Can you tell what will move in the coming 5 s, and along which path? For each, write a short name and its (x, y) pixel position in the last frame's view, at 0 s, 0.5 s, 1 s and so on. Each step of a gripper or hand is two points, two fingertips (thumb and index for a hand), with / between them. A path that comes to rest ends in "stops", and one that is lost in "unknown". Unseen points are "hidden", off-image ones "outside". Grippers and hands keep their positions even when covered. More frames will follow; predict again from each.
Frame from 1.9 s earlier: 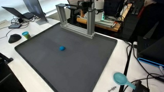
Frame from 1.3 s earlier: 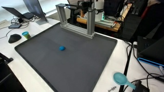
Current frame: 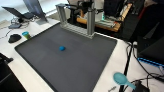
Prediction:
gripper: outside outside outside/(84, 1) outside/(85, 2) (77, 2)/(85, 5) (76, 3)/(85, 6) (78, 5)/(84, 7) (78, 5)/(84, 7) (78, 5)/(84, 7) (79, 6)/(83, 7) (78, 6)/(83, 7)

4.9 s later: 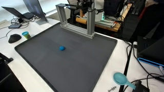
wooden roller: (82, 17) (75, 20) (69, 22) (64, 25) (63, 29) (62, 33) (62, 37) (61, 40) (60, 42) stops
human hand: outside outside outside (158, 8)/(159, 15) outside outside outside (162, 2)/(161, 5) (163, 3)/(162, 7) (162, 5)/(162, 9) (162, 6)/(161, 12)
gripper: (79, 6)/(83, 7) (77, 6)/(81, 7) (71, 4)/(76, 5) (58, 10)/(62, 12) (56, 12)/(60, 14) (59, 18)/(63, 20) (59, 25)/(63, 27) (58, 29)/(62, 31) (57, 31)/(61, 33) stops

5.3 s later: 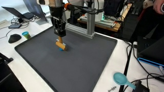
wooden roller: (61, 43) (60, 44) (60, 44) (61, 44) (60, 44) (62, 44) (65, 43) (67, 37) (64, 33) (60, 29) (61, 32)
white mug: (163, 8) (160, 12) (160, 13) (161, 12) (161, 11) (161, 11) hidden hidden hidden hidden hidden
human hand: (162, 8)/(161, 13) (159, 9)/(157, 17) (159, 10)/(157, 18) (160, 9)/(158, 16) (160, 9)/(159, 16) (160, 9)/(158, 16) (161, 3)/(160, 8) outside outside outside outside
gripper: (58, 32)/(61, 34) (57, 33)/(61, 35) (57, 33)/(61, 35) (58, 33)/(62, 35) (57, 34)/(60, 36) (58, 33)/(62, 35) (61, 33)/(64, 35) (64, 28)/(68, 29) (57, 15)/(63, 16) (53, 16)/(60, 16) (55, 21)/(62, 20)

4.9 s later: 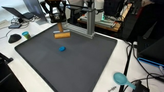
wooden roller: (61, 31) (62, 37) (60, 43) (59, 43) (59, 44) (59, 44) (60, 45) (60, 45) (61, 45) (62, 46) (64, 48)
human hand: outside (162, 2)/(160, 6) (159, 4)/(156, 9) (159, 4)/(157, 10) (158, 5)/(157, 11) (162, 6)/(161, 12) (162, 7)/(162, 13) (158, 6)/(157, 12) outside outside outside
gripper: (55, 20)/(61, 19) (55, 28)/(61, 27) (53, 34)/(59, 33) (53, 36)/(58, 35) (53, 36)/(59, 35) (53, 36)/(59, 35) (54, 37)/(60, 35) (54, 37)/(60, 35) (54, 36)/(60, 35) (56, 38)/(62, 36) (59, 40)/(64, 38)

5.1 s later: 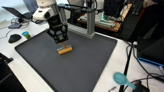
wooden roller: (64, 48) (63, 43) (62, 38) (57, 38) (58, 41) (59, 43) (60, 43) stops
gripper: (59, 40)/(64, 38) (65, 35)/(71, 32) (55, 25)/(62, 24) (50, 26)/(56, 27) (52, 28)/(58, 29) (54, 33)/(59, 35) (55, 34)/(60, 35) stops

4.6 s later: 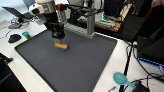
wooden roller: (60, 44) (61, 44) (61, 44) (61, 44) (62, 44) (63, 43) (63, 42) (63, 41) (61, 39) (60, 40) (60, 43)
gripper: (55, 35)/(60, 36) (55, 36)/(60, 37) (56, 35)/(61, 36) (56, 35)/(61, 36) (56, 35)/(61, 36) (57, 35)/(62, 35) (59, 33)/(64, 34) (58, 33)/(63, 34) (54, 26)/(59, 27) (56, 27)/(59, 30) (56, 30)/(58, 33)

